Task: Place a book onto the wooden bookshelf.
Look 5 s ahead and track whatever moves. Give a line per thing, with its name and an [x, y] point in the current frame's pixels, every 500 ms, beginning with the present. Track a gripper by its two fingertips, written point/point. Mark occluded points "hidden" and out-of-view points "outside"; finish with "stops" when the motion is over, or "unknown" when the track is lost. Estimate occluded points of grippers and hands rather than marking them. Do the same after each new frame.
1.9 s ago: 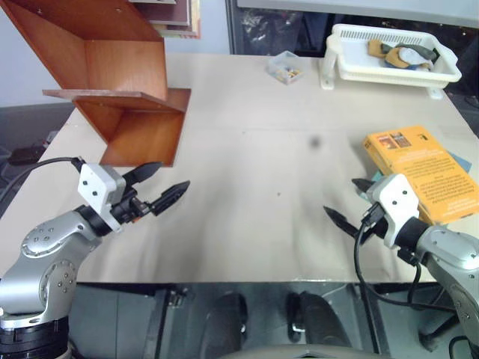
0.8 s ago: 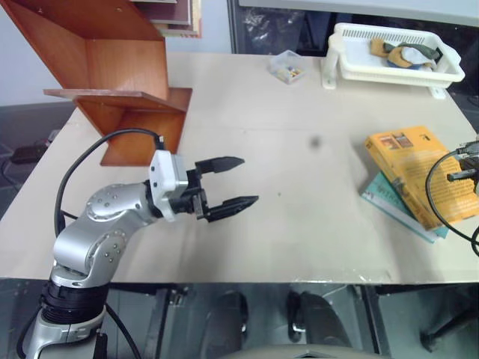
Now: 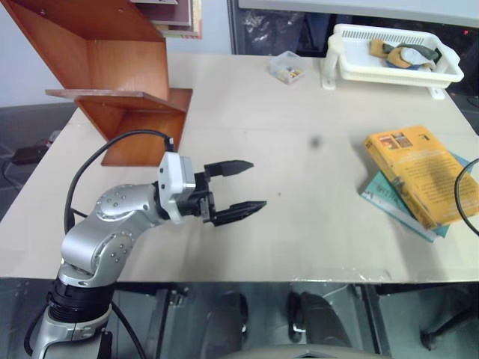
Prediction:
thick orange book: [424, 174] [424, 174] [424, 174] [424, 174] [424, 174] [424, 174] [403, 175] [404, 174] [404, 173] [404, 173] [395, 171]
thin teal book: [415, 182] [415, 182] [415, 182] [415, 182] [415, 182] [415, 182] [406, 182] [411, 182] [412, 180] [412, 179] [404, 177]
left gripper: [254, 165]/[267, 203] [252, 169]/[266, 206] [250, 171]/[265, 207] [249, 170]/[264, 206] [247, 170]/[263, 205] [244, 168]/[261, 204] [245, 167]/[262, 204] [246, 166]/[263, 202] [253, 165]/[267, 204] stops
right gripper: outside outside outside outside [464, 166]/[474, 168] [439, 159]/[448, 164] [412, 167]/[419, 171] [442, 156]/[448, 160] [467, 169]/[473, 172] [468, 181]/[474, 182] [454, 178]/[459, 177]

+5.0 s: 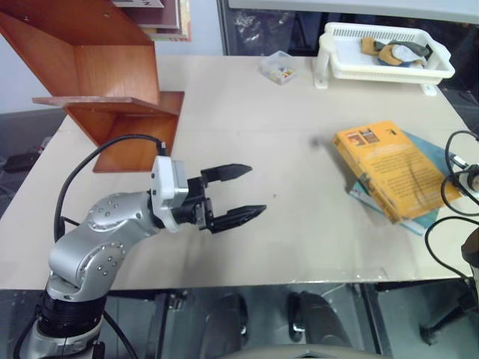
thick orange book: [395, 171] [353, 161] [333, 158] [331, 157] [327, 157] [321, 157] [319, 158] [322, 160] [327, 161] stops
thin teal book: [404, 177] [362, 167] [346, 162] [344, 161] [344, 161] [344, 161] [344, 161] [346, 161] [350, 164] stops
left gripper: [252, 168]/[266, 206] [248, 170]/[263, 206] [242, 169]/[258, 203] [241, 154]/[260, 173] [242, 153]/[261, 168] [239, 158]/[258, 173] [239, 159]/[258, 174] [244, 157]/[261, 168] [287, 149]/[281, 162] [307, 148]/[297, 167] [310, 154]/[301, 167]
right gripper: [454, 178]/[459, 177] [404, 169]/[409, 165] [386, 166]/[391, 162] [361, 156]/[369, 155] [347, 157]/[358, 151] [340, 156]/[351, 149] [335, 161]/[349, 150] [326, 185]/[353, 160] [322, 206]/[354, 178] [323, 202]/[359, 178] [327, 202]/[364, 178]

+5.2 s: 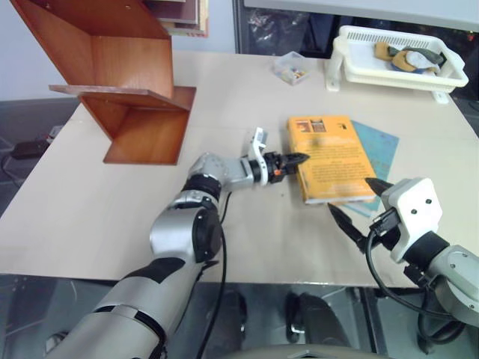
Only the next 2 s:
thick orange book: [330, 159] [311, 137] [271, 76] [188, 53] [138, 79]
left gripper: [310, 156]/[302, 166] [288, 140]/[282, 149] [243, 92]/[238, 100] [160, 51]/[156, 61] [123, 76]/[120, 89]
right gripper: [328, 203]/[365, 179] [324, 197]/[361, 172] [311, 186]/[344, 155] [298, 172]/[325, 136] [290, 162]/[317, 124]

